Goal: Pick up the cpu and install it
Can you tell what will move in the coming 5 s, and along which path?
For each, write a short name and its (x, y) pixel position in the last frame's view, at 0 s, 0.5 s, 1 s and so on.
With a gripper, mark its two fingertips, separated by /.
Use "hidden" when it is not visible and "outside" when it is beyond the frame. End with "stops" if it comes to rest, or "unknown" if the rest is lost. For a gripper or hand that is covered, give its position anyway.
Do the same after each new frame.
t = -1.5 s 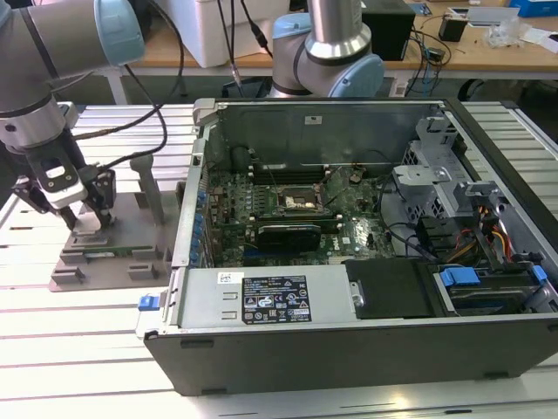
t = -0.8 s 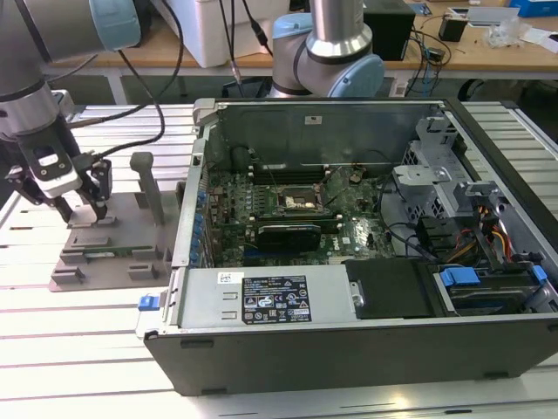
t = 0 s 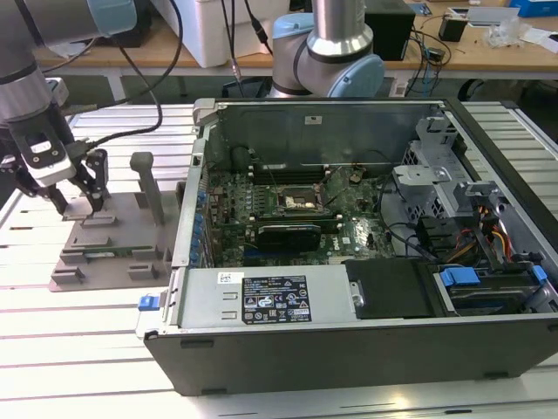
square silver CPU chip: (78, 208) (75, 203) (72, 198) (69, 193) (67, 190) (63, 183) (59, 175) (57, 171) (54, 166) (52, 162) (51, 160)
gripper: (95, 207)/(66, 209) (93, 202)/(63, 204) (91, 198)/(61, 201) (88, 193)/(57, 195) (87, 190)/(55, 192) (84, 183)/(52, 186) (79, 175)/(46, 177) (76, 169)/(43, 172) (74, 165)/(41, 168) (73, 162)/(39, 164) (72, 161)/(38, 163)

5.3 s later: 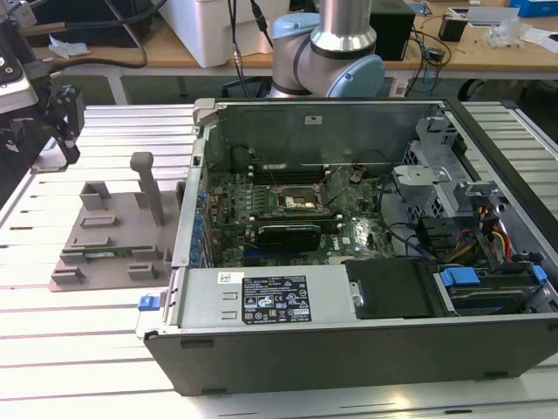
square silver CPU chip: (50, 159) (47, 156) (43, 151) (39, 143) (35, 137) (33, 133) (30, 128) (30, 126) (33, 126) (36, 126) (44, 125)
gripper: (72, 160)/(38, 162) (70, 157)/(36, 159) (68, 152)/(33, 154) (63, 143)/(28, 146) (59, 135)/(22, 137) (54, 125)/(17, 127) (54, 125)/(17, 127) (56, 125)/(18, 127) (59, 125)/(22, 127) (62, 125)/(25, 127) (67, 125)/(30, 127)

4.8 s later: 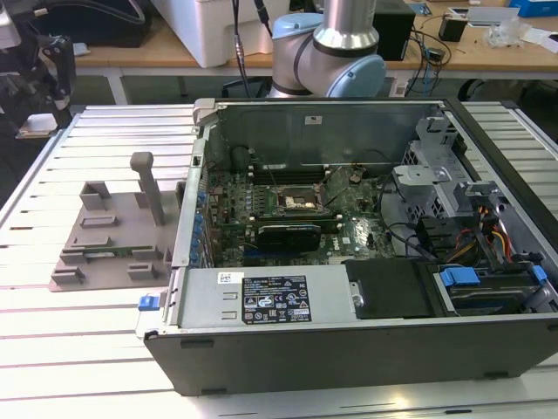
square silver CPU chip: (38, 126) (52, 125) (65, 124) (80, 124) (98, 123) (118, 123) (140, 123) (160, 124) (180, 125) (199, 126) (217, 128)
gripper: (64, 125)/(27, 127) (76, 125)/(38, 127) (89, 125)/(52, 127) (103, 124)/(67, 126) (118, 124)/(82, 126) (142, 124)/(106, 126) (166, 123)/(130, 125) (182, 123)/(146, 125) (204, 124)/(169, 126) (223, 126)/(189, 127) (236, 129)/(203, 130)

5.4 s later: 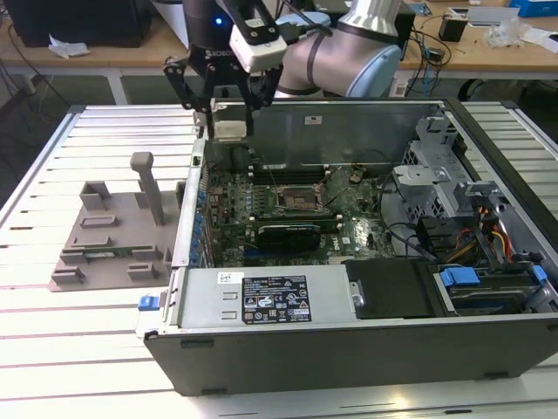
square silver CPU chip: (230, 131) (244, 133) (254, 138) (262, 145) (268, 149) (275, 153) (281, 156) (290, 162) (296, 166) (300, 170) (301, 171)
gripper: (248, 132)/(215, 134) (260, 135)/(228, 136) (271, 141)/(241, 142) (276, 146)/(246, 147) (283, 150)/(253, 151) (290, 155)/(262, 155) (297, 159)/(269, 160) (304, 163)/(277, 164) (310, 168)/(283, 168) (313, 171)/(287, 172) (313, 171)/(287, 172)

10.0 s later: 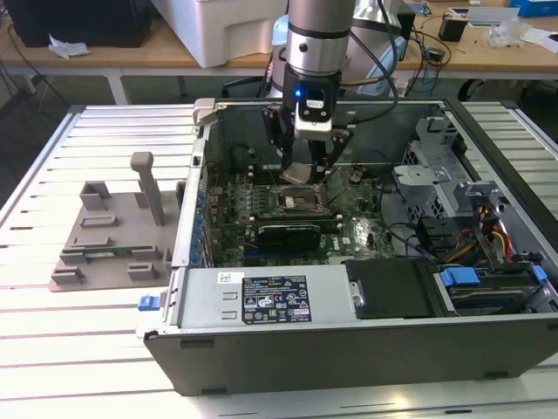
gripper: (311, 180)/(288, 170) (311, 181)/(288, 170) (310, 181)/(288, 170) (309, 182)/(288, 170) (308, 183)/(289, 170) (308, 183)/(289, 170) (307, 184)/(289, 170) (306, 184)/(289, 170) (305, 185)/(289, 170) stops

